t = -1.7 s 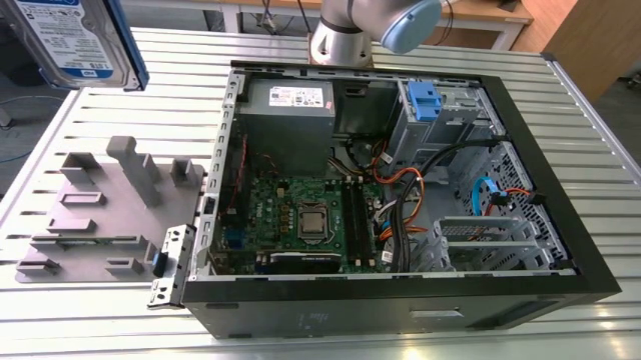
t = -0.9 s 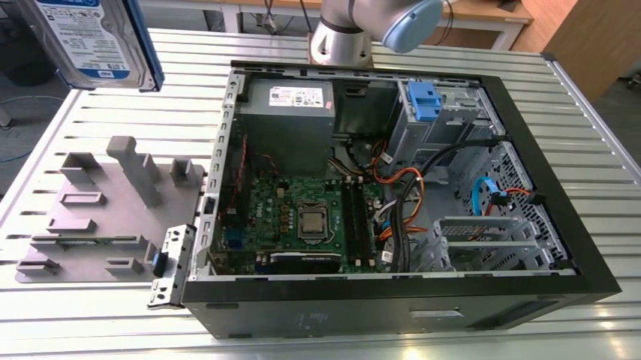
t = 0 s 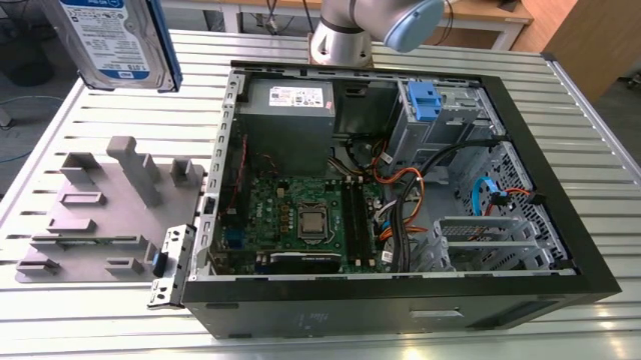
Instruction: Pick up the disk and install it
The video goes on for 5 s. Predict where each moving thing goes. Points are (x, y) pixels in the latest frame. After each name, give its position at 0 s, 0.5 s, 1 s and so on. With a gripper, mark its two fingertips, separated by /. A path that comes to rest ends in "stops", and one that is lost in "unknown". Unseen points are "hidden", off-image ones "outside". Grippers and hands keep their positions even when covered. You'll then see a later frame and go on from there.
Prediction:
hard disk in blue caddy: (113, 35) (126, 36) (140, 36) (154, 37) (169, 38) (184, 38) (200, 39) (216, 40) (233, 40) (249, 41) (266, 42)

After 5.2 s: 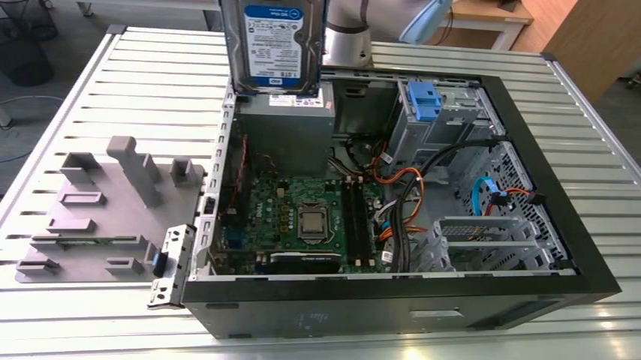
hard disk in blue caddy: (273, 43) (290, 44) (307, 44) (322, 45) (337, 45) (353, 46) (359, 47) (366, 47) (372, 47) (379, 48) (379, 49)
gripper: outside outside/(291, 1) outside/(310, 2) outside/(327, 3) outside/(344, 5) outside/(359, 6) outside/(374, 7) outside/(386, 8) stops

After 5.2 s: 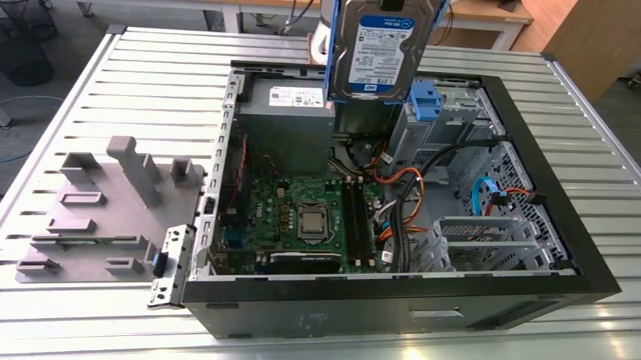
hard disk in blue caddy: (380, 49) (381, 55) (384, 61) (386, 69) (389, 77) (392, 84) (395, 93) (398, 104) (402, 115) (405, 125) (408, 137)
gripper: outside/(389, 10) (387, 2)/(390, 15) (389, 8)/(393, 22) (392, 16)/(396, 30) (395, 25)/(399, 39) (398, 34)/(402, 49) (401, 43)/(406, 59) (404, 53)/(410, 70) (408, 64)/(414, 82) (411, 75)/(418, 95) (416, 88)/(423, 109)

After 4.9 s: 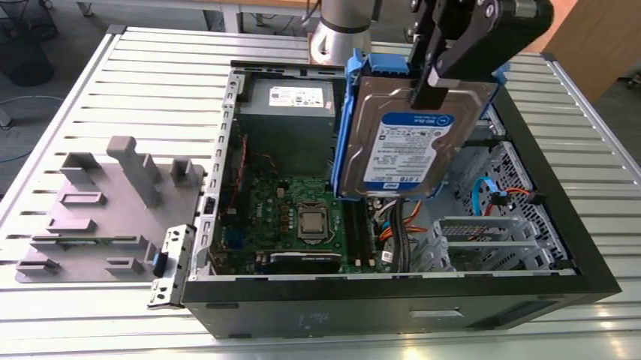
hard disk in blue caddy: (408, 134) (412, 149) (414, 157) (415, 159) (413, 158) (410, 161) (409, 167) (407, 173) (416, 175) (426, 176) (434, 177)
gripper: (415, 85)/(422, 106) (419, 99)/(427, 121) (422, 107)/(430, 131) (422, 108)/(430, 131) (420, 108)/(428, 132) (418, 112)/(424, 136) (416, 122)/(423, 146) (415, 126)/(421, 150) (424, 129)/(431, 153) (440, 130)/(448, 154) (448, 131)/(456, 155)

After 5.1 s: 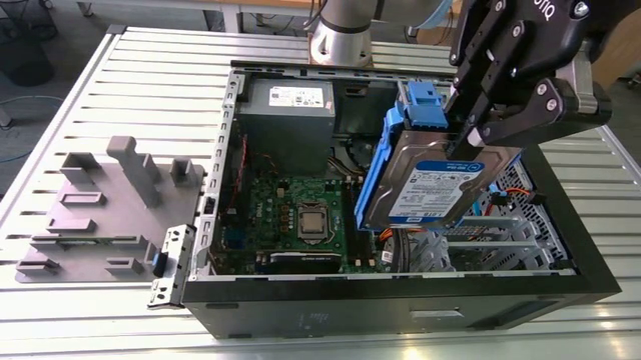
hard disk in blue caddy: (436, 177) (437, 177) (439, 178) (451, 178) (464, 178) (481, 178) (497, 179) (513, 179) (530, 180) stops
gripper: (448, 131)/(456, 155) (449, 131)/(457, 155) (451, 132)/(459, 156) (463, 132)/(472, 156) (480, 133)/(489, 156) (498, 134)/(509, 157) (516, 134)/(527, 157) (533, 135)/(546, 158) (548, 136)/(561, 159) (554, 139)/(568, 162) (553, 141)/(566, 163)

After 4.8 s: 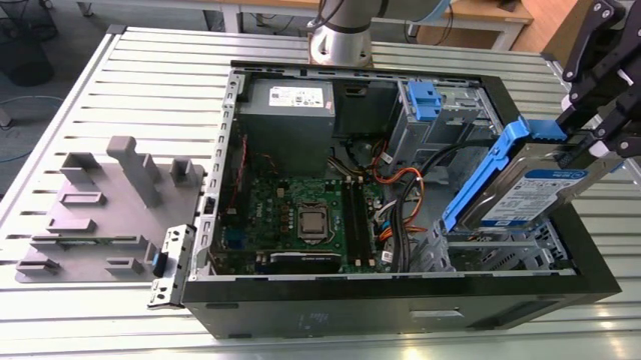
gripper: (553, 140)/(567, 163) (552, 141)/(566, 164) (551, 143)/(564, 165) (550, 144)/(563, 167) (550, 144)/(563, 167) (548, 146)/(561, 168) (548, 147)/(561, 169) stops

